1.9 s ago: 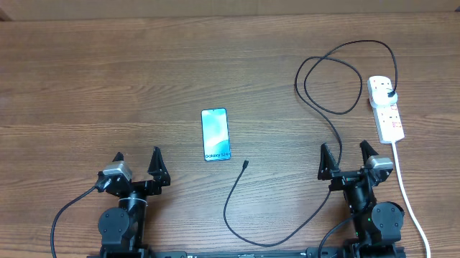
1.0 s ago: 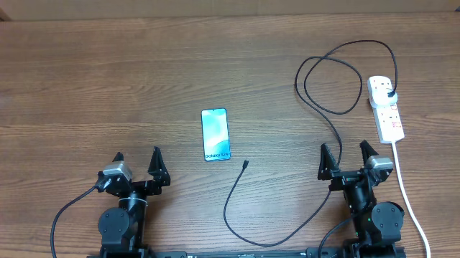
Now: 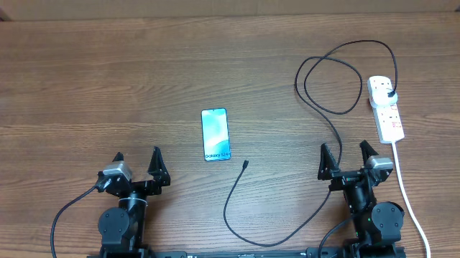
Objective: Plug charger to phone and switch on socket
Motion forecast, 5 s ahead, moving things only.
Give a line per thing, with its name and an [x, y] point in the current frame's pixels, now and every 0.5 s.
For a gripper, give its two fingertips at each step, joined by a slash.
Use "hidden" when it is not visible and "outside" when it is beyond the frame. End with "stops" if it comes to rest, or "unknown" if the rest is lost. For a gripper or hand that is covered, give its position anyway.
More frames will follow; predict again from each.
robot's left gripper: [123, 154]/[157, 148] [123, 154]/[157, 148] [122, 153]/[156, 147] [122, 153]/[156, 147] [116, 155]/[155, 153] [136, 128]/[176, 133] [182, 123]/[184, 123] [173, 160]/[205, 153] [170, 167]/[206, 159] [173, 172]/[208, 165] [174, 164]/[208, 157]

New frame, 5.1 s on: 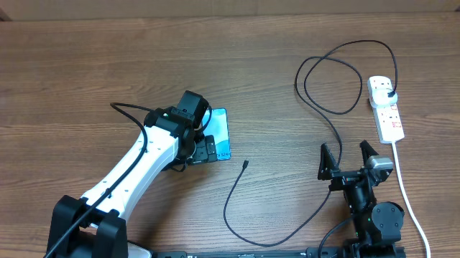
robot's left gripper: [174, 163]/[208, 156] [175, 154]/[208, 146] [179, 141]/[212, 131] [182, 132]/[214, 122] [186, 141]/[217, 135] [194, 117]/[226, 113] [195, 128]/[227, 125] [196, 133]/[227, 131] stops

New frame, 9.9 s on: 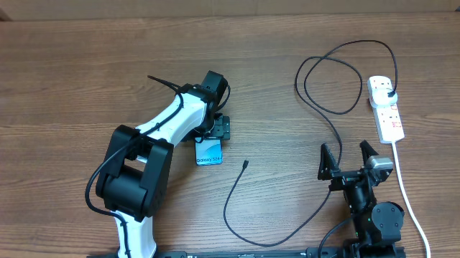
blue-screen Galaxy phone: [208, 139] [208, 139] [208, 139] [207, 139] [206, 140] [206, 140] [207, 143] [209, 145] [211, 135] [214, 123] [215, 123]
robot's left gripper: [191, 137]/[221, 136] [190, 138]/[221, 137] [190, 138]/[221, 137] [190, 138]/[221, 137] [192, 138]/[220, 137] [193, 138]/[219, 137] [194, 142]/[219, 142] [196, 142]/[219, 142] [202, 133]/[224, 129] [205, 124]/[226, 117] [206, 124]/[227, 118]

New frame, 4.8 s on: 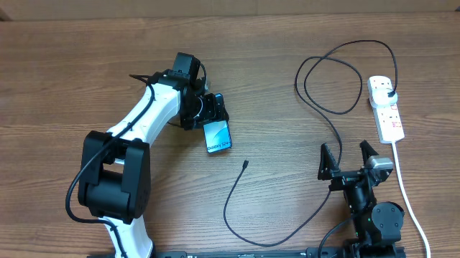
blue-screen Galaxy phone: [215, 123] [215, 123] [215, 123] [216, 122] [219, 120] [222, 117] [226, 117] [228, 116] [228, 115] [234, 111] [243, 104]
robot's left gripper: [206, 124]/[227, 117] [206, 124]/[227, 118] [206, 124]/[227, 118] [206, 123]/[227, 117] [210, 115]/[230, 109] [211, 116]/[232, 110] [219, 119]/[238, 112] [220, 115]/[239, 109] [220, 115]/[239, 109] [221, 115]/[239, 110] [220, 114]/[243, 109]
robot's right gripper: [325, 146]/[362, 143] [325, 146]/[362, 143] [325, 146]/[362, 143] [322, 146]/[355, 143] [328, 140]/[359, 139] [305, 112]/[324, 113] [258, 133]/[278, 132] [234, 133]/[257, 130] [229, 132]/[253, 130] [228, 129]/[241, 128] [237, 129]/[237, 129]

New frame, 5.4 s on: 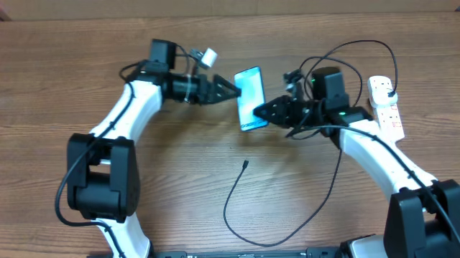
blue-screen Galaxy phone: [251, 99] [249, 83] [253, 67] [237, 80] [229, 84] [230, 80] [231, 75] [231, 80] [231, 80] [230, 96] [225, 102]
robot's left gripper: [230, 94]/[240, 92] [234, 86]/[232, 85] [237, 86]/[236, 81] [238, 85]/[237, 81] [238, 86]/[238, 82] [236, 83]/[235, 79] [237, 78]/[237, 73] [240, 78]/[239, 74] [240, 77]/[240, 77] [237, 98]/[237, 98] [227, 105]/[227, 105]
robot's right gripper: [256, 112]/[256, 112] [254, 98]/[254, 98] [262, 79]/[262, 79] [240, 101]/[240, 101] [235, 102]/[235, 102] [237, 93]/[237, 93] [236, 94]/[236, 94] [234, 98]/[234, 98] [232, 100]/[234, 101] [247, 109]/[258, 115] [247, 143]/[265, 148]

